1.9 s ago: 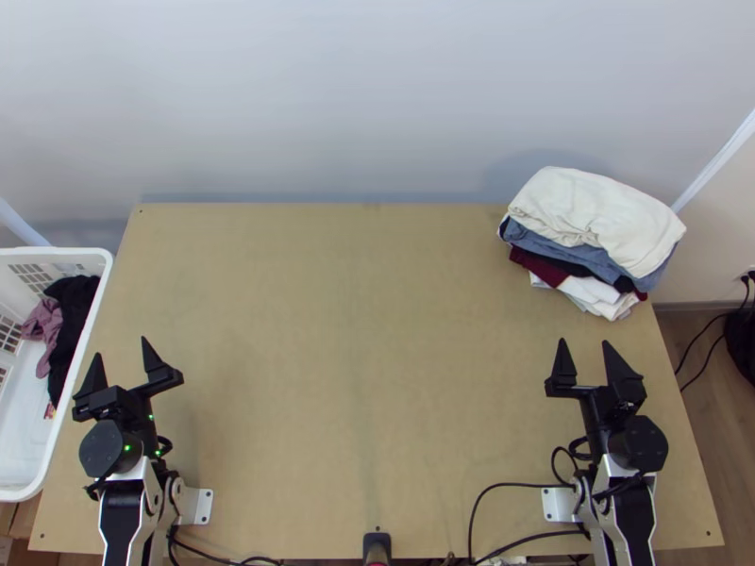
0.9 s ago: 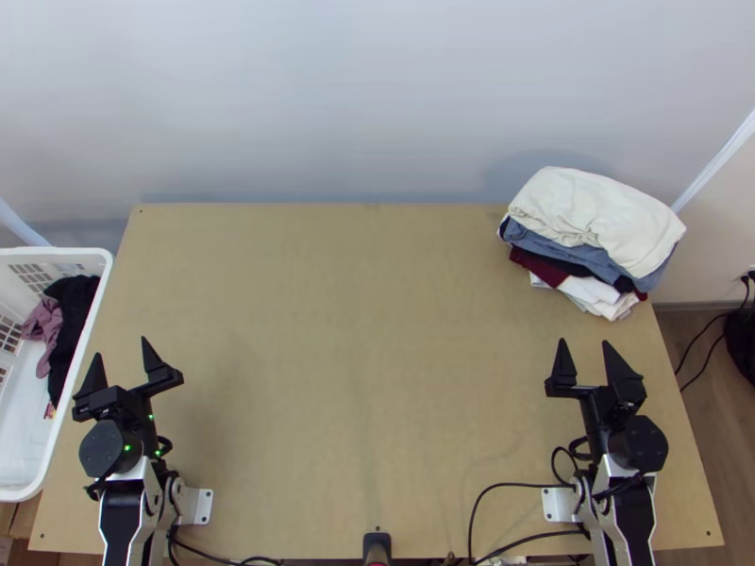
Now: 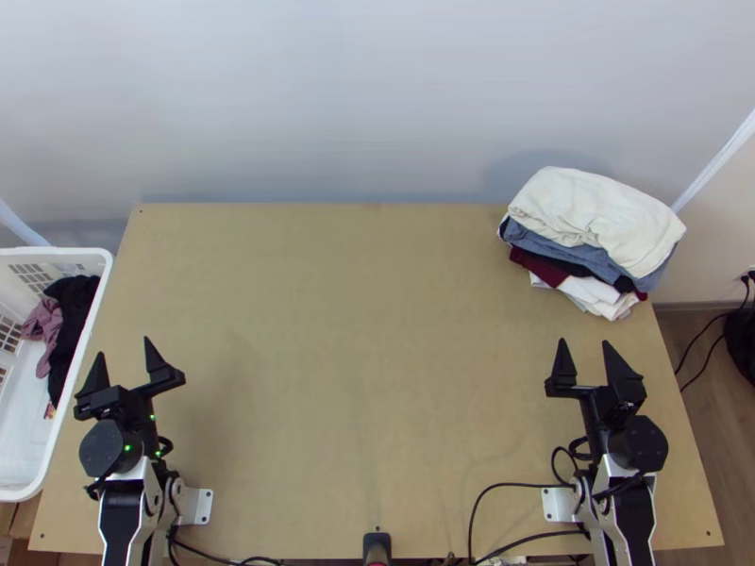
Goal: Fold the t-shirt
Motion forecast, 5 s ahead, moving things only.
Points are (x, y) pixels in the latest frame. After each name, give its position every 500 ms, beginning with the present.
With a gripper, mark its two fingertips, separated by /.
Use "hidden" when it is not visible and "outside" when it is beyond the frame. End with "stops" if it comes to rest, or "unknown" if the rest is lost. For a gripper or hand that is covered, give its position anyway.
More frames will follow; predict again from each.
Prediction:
black printed t-shirt: (68, 330) (68, 330) (68, 330) (68, 330) (68, 330) (68, 330) (68, 330) (67, 331) (60, 331) (38, 332) (16, 353)
plain black garment: (71, 336) (71, 336) (71, 336) (71, 336) (71, 336) (71, 336) (71, 336) (71, 336) (68, 336) (57, 336) (43, 358)
robot's left gripper: (128, 341)/(128, 341) (73, 306)/(73, 306) (0, 292)/(0, 292) outside (16, 319)/(16, 319) (35, 343)/(35, 343) (53, 353)/(53, 353) (61, 354)/(61, 354) (18, 347)/(37, 313) outside outside

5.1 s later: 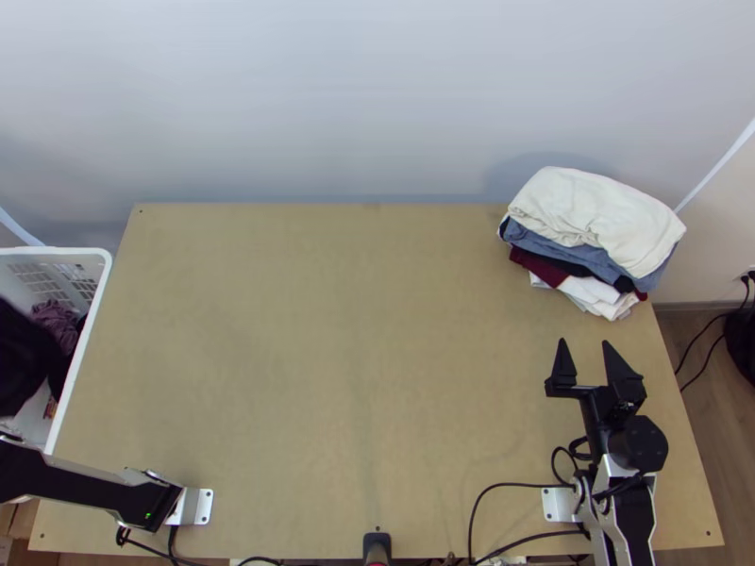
black printed t-shirt: (12, 358) (13, 389) (16, 380) (14, 357) (21, 351) (21, 372) (21, 376) (20, 380) (19, 384) (18, 388) (16, 390)
plain black garment: (40, 363) (35, 386) (36, 382) (38, 370) (41, 361) (38, 370) (38, 372) (39, 374) stops
robot's left gripper: outside outside outside outside outside outside (9, 304)/(40, 274) (16, 264)/(16, 264) outside (16, 372)/(16, 372) (31, 383)/(31, 383)

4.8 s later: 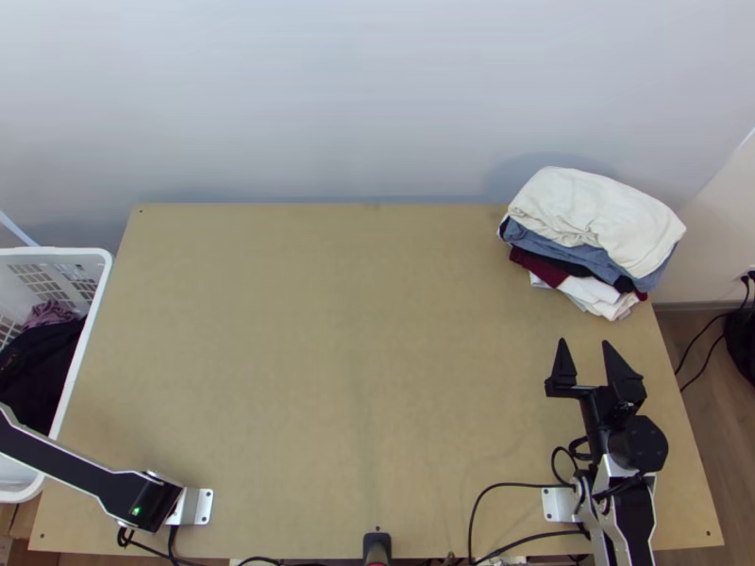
black printed t-shirt: (17, 390) (15, 390) (14, 389) (12, 389) (4, 397) (47, 310) (122, 229) (278, 266) (433, 304) (423, 312) (350, 307)
robot's left gripper: (23, 379)/(23, 379) (23, 378)/(23, 378) outside outside outside outside (47, 61)/(122, 51) (392, 113)/(392, 113) (514, 74)/(623, 123) (244, 125)/(307, 129) (188, 263)/(232, 260)

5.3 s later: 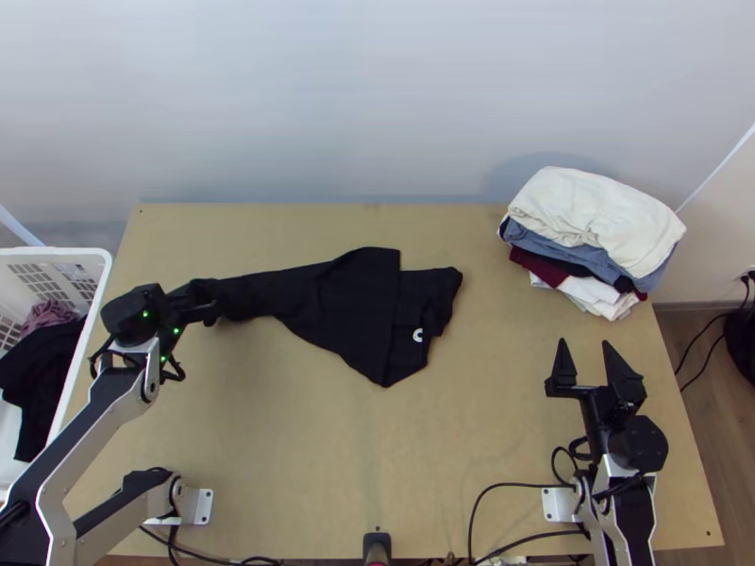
robot's left gripper: (176, 284)/(218, 278) (206, 320)/(206, 320) (153, 306)/(153, 306) (131, 303)/(131, 303) (126, 303)/(126, 303) (126, 306)/(126, 306) (124, 311)/(124, 311) (121, 314)/(121, 314) (119, 314)/(119, 314) (128, 314)/(128, 314) (215, 255)/(215, 255)
robot's right gripper: (585, 338)/(585, 338) (585, 338)/(585, 338) (583, 338)/(583, 338) (561, 340)/(561, 340) (528, 343)/(528, 343) (478, 345)/(478, 345) (449, 327)/(449, 327) (436, 316)/(436, 316) (432, 312)/(432, 312) (425, 309)/(425, 309) (425, 307)/(425, 307)

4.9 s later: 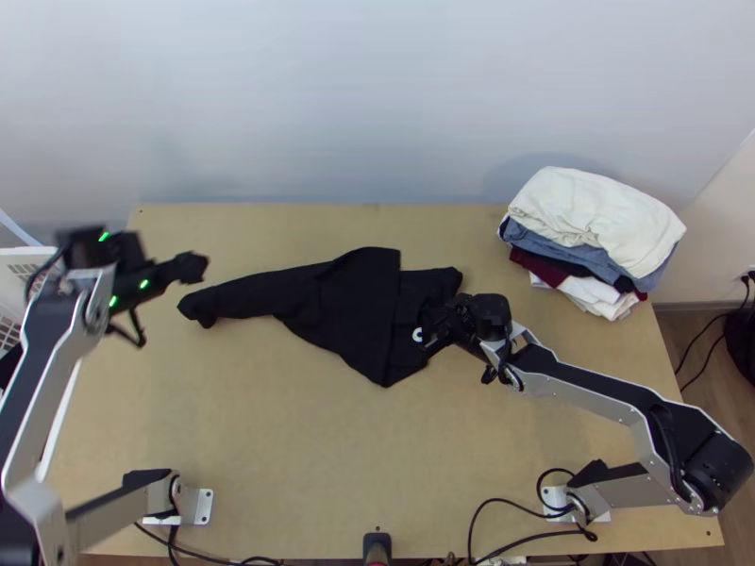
black printed t-shirt: (344, 307) (344, 307) (344, 307) (344, 307) (341, 303) (338, 299) (333, 302) (327, 310) (311, 326) (307, 334) (307, 334)
robot's left gripper: (195, 261)/(195, 261) (299, 234)/(299, 234) (360, 244)/(360, 244) (368, 252)/(368, 252) (359, 254)/(359, 254) (336, 212)/(336, 212) (258, 196)/(300, 197) (249, 324)/(289, 332) (266, 389)/(266, 389) (255, 396)/(255, 396) (251, 379)/(251, 379)
robot's right gripper: (425, 307)/(425, 307) (425, 307)/(425, 307) (420, 310)/(420, 310) (420, 314)/(420, 314) (421, 315)/(421, 315) (426, 305)/(426, 305) (449, 292)/(449, 292) (454, 281)/(454, 281) (451, 273)/(451, 273) (450, 274)/(450, 274) (445, 277)/(445, 277)

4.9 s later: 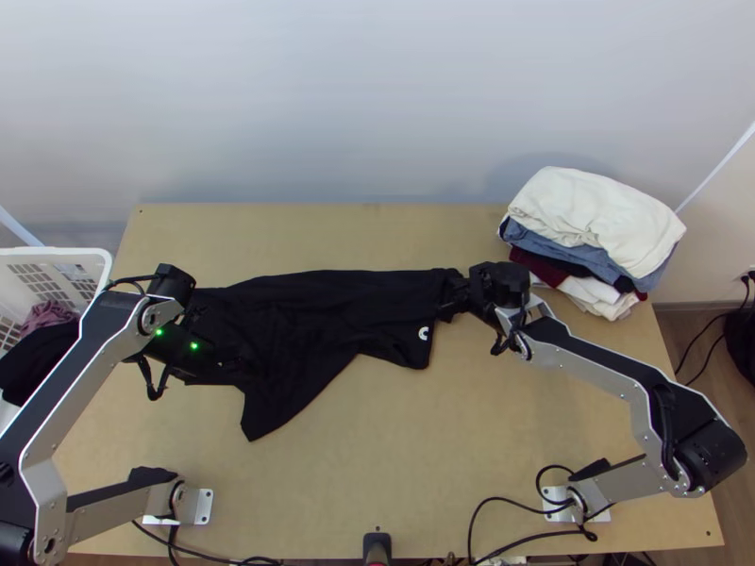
black printed t-shirt: (307, 334) (307, 334) (307, 334) (307, 334) (307, 332) (326, 314) (338, 281) (347, 270) (360, 279) (370, 298) (370, 324)
robot's left gripper: (251, 380)/(251, 380) (243, 386)/(243, 386) (251, 386)/(251, 386) (259, 393)/(259, 393) (259, 395)/(259, 395) (223, 311)/(223, 311) (143, 250)/(182, 221) (106, 225)/(142, 188) (147, 239)/(183, 206) (210, 324)/(247, 304) (271, 403)/(309, 397)
robot's right gripper: (446, 276)/(446, 276) (439, 281)/(439, 281) (436, 283)/(436, 283) (437, 283)/(437, 283) (437, 283)/(437, 283) (454, 282)/(454, 282) (507, 205)/(507, 205) (555, 174)/(555, 174) (552, 186)/(552, 186) (549, 188)/(549, 188) (541, 192)/(541, 192)

